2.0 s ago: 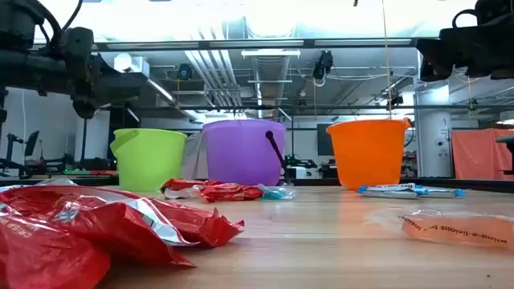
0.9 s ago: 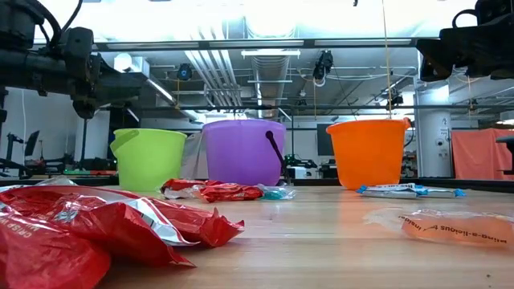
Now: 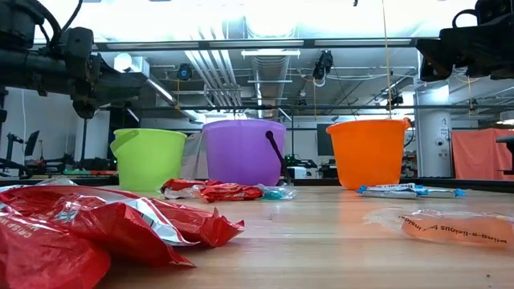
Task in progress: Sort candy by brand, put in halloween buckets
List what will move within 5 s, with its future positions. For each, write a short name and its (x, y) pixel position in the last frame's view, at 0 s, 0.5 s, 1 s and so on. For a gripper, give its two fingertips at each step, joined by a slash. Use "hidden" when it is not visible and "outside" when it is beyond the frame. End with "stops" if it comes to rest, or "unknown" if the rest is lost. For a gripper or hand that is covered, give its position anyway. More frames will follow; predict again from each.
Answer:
white and blue candy bar: (11, 191) (11, 191) (11, 191) (11, 191) (11, 191) (12, 191) (12, 191) (13, 190) (19, 187) (42, 165) (106, 96)
robot's left gripper: (141, 92)/(142, 87) (141, 92)/(142, 87) (142, 82)/(143, 74) (139, 11)/outside (84, 81)/(85, 72) (57, 120)/(55, 118) (35, 160)/(27, 160) (39, 186)/(27, 191) (51, 191)/(44, 193) (50, 181)/(50, 181) (114, 76)/(114, 76)
robot's right gripper: (434, 46)/(413, 55) (433, 45)/(412, 54) (386, 73)/(389, 90) (385, 57)/(393, 69) (380, 27)/(391, 35) (353, 32)/(364, 38) (341, 22)/(351, 28) (339, 19)/(349, 25) (335, 27)/(344, 32) stops

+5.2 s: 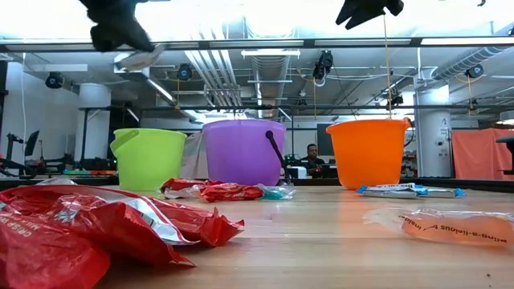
white and blue candy bar: (141, 59) (148, 102) hidden hidden hidden hidden hidden hidden hidden hidden hidden
red KitKat bar: (230, 192) (230, 192) (230, 192) (230, 192) (230, 192) (230, 192) (230, 192) (229, 191) (264, 165) (323, 124) (358, 99)
robot's left gripper: (154, 52)/(154, 52) (157, 99)/(157, 99) (155, 107)/(158, 106) (159, 42)/(161, 37) (130, 39)/(129, 33) (131, 22)/(129, 15) (130, 8)/(128, 1) (130, 9)/(128, 3) (129, 10)/(128, 3) (140, 10)/(140, 6) (147, 17)/(148, 13)
robot's right gripper: (336, 28)/(345, 32) (336, 28)/(345, 32) (337, 28)/(345, 33) (336, 28)/(345, 32) outside/(276, 16) (242, 99)/(245, 106) (237, 175)/(240, 173) (241, 190)/(241, 190) (238, 82)/(238, 83) (350, 89)/(350, 89) (366, 99)/(370, 99)

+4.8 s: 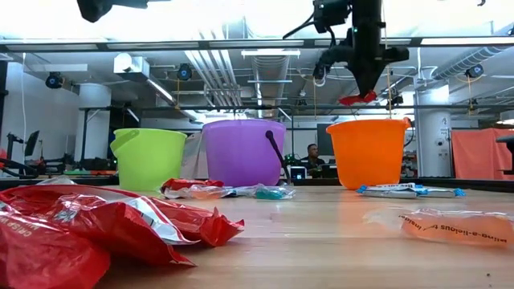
red KitKat bar: (191, 185) (191, 185) (191, 185) (191, 185) (192, 185) (190, 180) (199, 75) (211, 28) (219, 12) (270, 70) (365, 112)
robot's left gripper: (147, 7)/(148, 4) (135, 32)/(135, 29) (168, 96)/(170, 92) (180, 174)/(183, 175) (173, 188)/(176, 192) (170, 195)/(170, 195) (179, 89)/(179, 89) (200, 24)/(200, 24) (203, 26)/(203, 26) (190, 44)/(193, 38) (186, 49)/(190, 41)
robot's right gripper: (368, 98)/(368, 98) (362, 98)/(369, 98) (342, 86)/(350, 88) (342, 86)/(349, 88) (339, 85)/(347, 88) (338, 84)/(346, 87) (309, 56)/(312, 65) outside/(229, 13) (227, 4)/(227, 5) (278, 62)/(278, 62) (365, 106)/(368, 106)

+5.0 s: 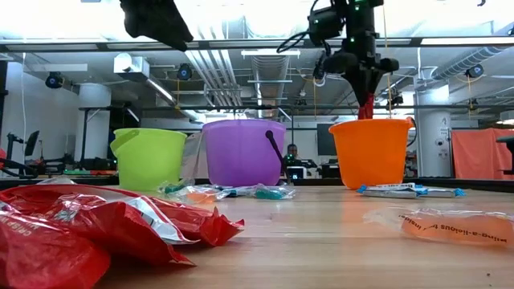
orange candy in clear wrapper: (198, 195) (198, 195) (195, 196) (194, 184) (199, 131) (213, 38) (220, 79) hidden hidden hidden hidden
robot's left gripper: (186, 49)/(190, 41) (173, 81)/(175, 75) (206, 158)/(210, 153) (196, 203)/(200, 204) (197, 103)/(197, 103) (208, 42)/(208, 42) (231, 82)/(231, 82) (236, 105)/(236, 105) (237, 108)/(237, 107) (245, 78)/(247, 68) (241, 45)/(244, 34)
robot's right gripper: (365, 106)/(368, 106) (353, 104)/(363, 105) (340, 100)/(350, 101) (343, 103)/(352, 104) (342, 105)/(350, 106) (324, 107)/(331, 110) (302, 89)/(308, 93) (302, 88)/(308, 91) (312, 95)/(316, 98) (320, 68)/(323, 74) (405, 70)/(405, 80)

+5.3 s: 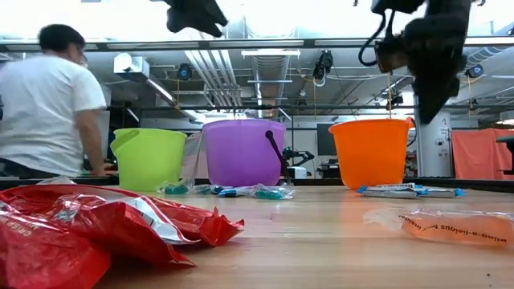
white and blue candy bar: (387, 193) (387, 193) (381, 193) (375, 191) (323, 126) (279, 74) (261, 59) (244, 44) (202, 65) (167, 101) hidden
robot's left gripper: (218, 34)/(222, 24) (182, 33)/(185, 25) (179, 37)/(183, 29) (181, 35)/(184, 27) (194, 11)/(194, 0) (220, 23)/(220, 3) (234, 18)/outside (240, 19)/(241, 18) (194, 64)/(194, 64) (174, 87)/(175, 87) (157, 124)/(160, 122)
robot's right gripper: (423, 113)/(425, 119) (401, 170)/(403, 173) (406, 210)/(410, 211) (410, 216)/(410, 216) (338, 137)/(338, 137) (260, 27)/(260, 27) (246, 20)/(246, 20) (252, 32)/(253, 34) (273, 54)/(278, 62) (291, 73)/(296, 81) (309, 80)/(314, 88)

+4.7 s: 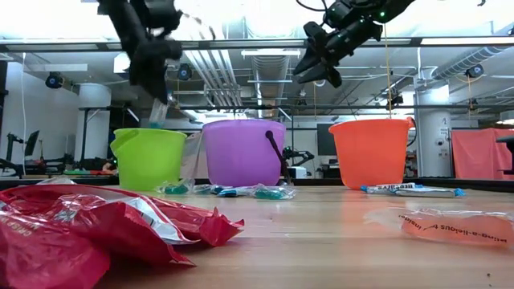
red KitKat bar: hidden hidden hidden hidden hidden (489, 178) (382, 104) (327, 95) (357, 113) hidden hidden
robot's left gripper: (165, 106)/(165, 105) (159, 123)/(163, 120) (192, 77)/(198, 72) (199, 50)/(206, 42) (201, 50)/(208, 41) (199, 51)/(206, 44) (206, 55)/(209, 44) (204, 66)/(204, 54) (178, 72)/(178, 58) (120, 73)/(116, 53) (172, 127)/(163, 125)
robot's right gripper: (294, 77)/(298, 84) (323, 73)/(329, 83) (408, 40)/(419, 55) outside outside outside (346, 89)/(347, 91) (310, 86)/(311, 86) (350, 110)/(352, 110) (352, 114)/(361, 115) (342, 110)/(351, 112)

